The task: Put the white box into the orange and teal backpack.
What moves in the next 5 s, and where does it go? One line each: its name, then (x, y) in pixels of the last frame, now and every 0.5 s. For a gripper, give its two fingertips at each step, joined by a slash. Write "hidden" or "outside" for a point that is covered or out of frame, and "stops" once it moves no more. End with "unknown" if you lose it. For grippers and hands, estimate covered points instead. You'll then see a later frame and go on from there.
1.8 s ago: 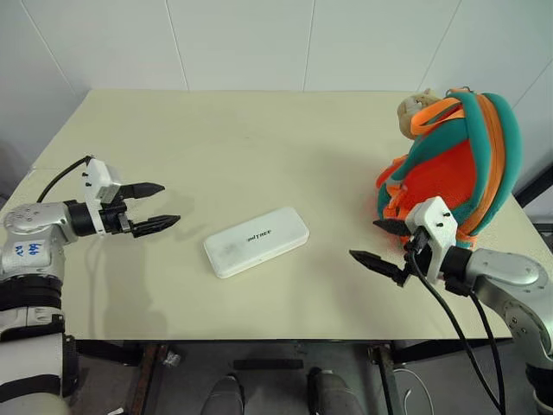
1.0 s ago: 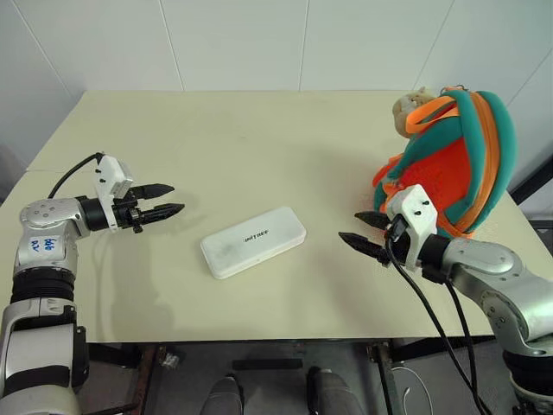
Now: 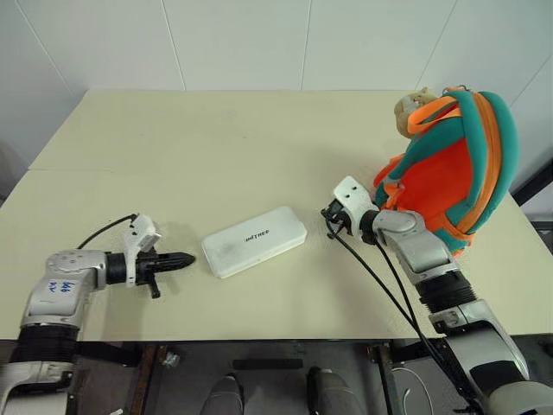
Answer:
white box: (254, 242) (253, 242) (249, 242) (247, 243) (247, 244) (252, 245) (261, 255) (268, 270) (272, 276) stops
left gripper: (194, 257)/(195, 259) (205, 259)/(206, 262) (209, 259)/(209, 261) (198, 258)/(199, 260) (195, 257)/(195, 260) (202, 256)/(203, 258) (207, 260)/(208, 263) (212, 270)/(212, 273) (213, 276)/(214, 279) (204, 266)/(210, 274) (194, 256)/(206, 270)
right gripper: (322, 210)/(321, 213) (309, 219)/(308, 221) (301, 228)/(299, 231) (304, 237)/(303, 239) (306, 232)/(304, 235) (306, 229)/(304, 232) (314, 246)/(313, 248) (323, 263)/(322, 266) (332, 267)/(329, 272) (347, 256)/(339, 274) (363, 245)/(350, 276)

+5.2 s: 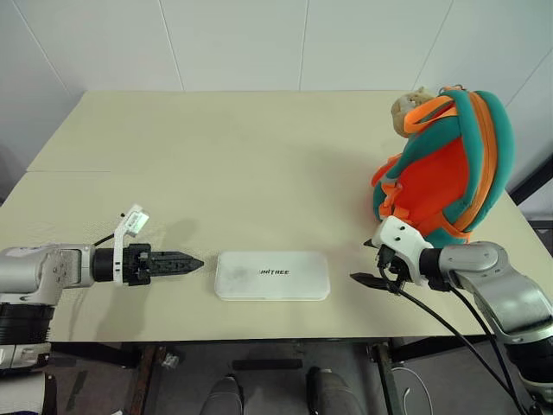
white box: (272, 276) (272, 276) (276, 274) (278, 275) (282, 265) (283, 222) (288, 215) (246, 191) (208, 170) (202, 156) (192, 119)
orange and teal backpack: (445, 169) (445, 169) (448, 171) (448, 171) (444, 169) (448, 169) (451, 167) (416, 161) (366, 165) (326, 189) (339, 200)
beige plush hamster zipper charm: (412, 113) (412, 113) (415, 116) (415, 116) (411, 115) (415, 115) (420, 109) (366, 112) (298, 136) (266, 188) (283, 208)
left gripper: (193, 268)/(205, 263) (212, 280)/(219, 267) (227, 276)/(237, 259) (235, 278)/(245, 272) (241, 264)/(249, 259) (240, 230)/(247, 223) (245, 227)/(252, 218) (210, 203)/(215, 195) (179, 181)/(181, 173) (170, 170)/(173, 162) (147, 147)/(150, 139)
right gripper: (363, 244)/(349, 275) (354, 246)/(340, 277) (347, 248)/(333, 279) (347, 247)/(334, 280) (362, 227)/(340, 255) (393, 177)/(360, 182) (413, 143)/(382, 145) (356, 131)/(341, 134) (299, 145)/(296, 148) (289, 201)/(285, 206) (315, 232)/(312, 238)

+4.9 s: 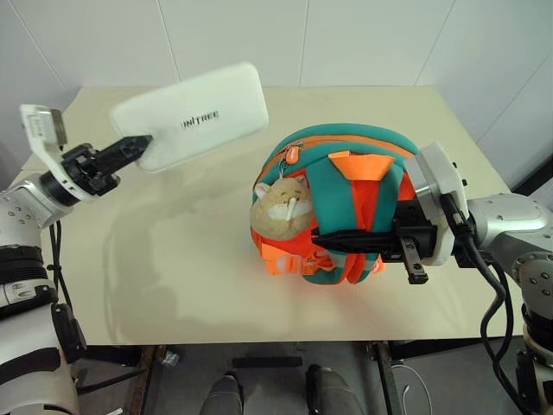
white box: (191, 118) (194, 126) (207, 159) (229, 180) (295, 187) hidden hidden hidden hidden hidden hidden
beige plush hamster zipper charm: (282, 208) (289, 204) (284, 207) (285, 207) (282, 204) (282, 202) (283, 201) (283, 200) (281, 204) (251, 189) (231, 205)
left gripper: (149, 144)/(153, 137) (136, 158)/(138, 150) (156, 179)/(160, 174) (180, 182)/(185, 187) (252, 171)/(254, 186) (261, 173)/(262, 197) (253, 178)/(254, 210) (259, 181)/(264, 219) (273, 189)/(282, 214) (252, 179)/(262, 195) (234, 196)/(240, 209)

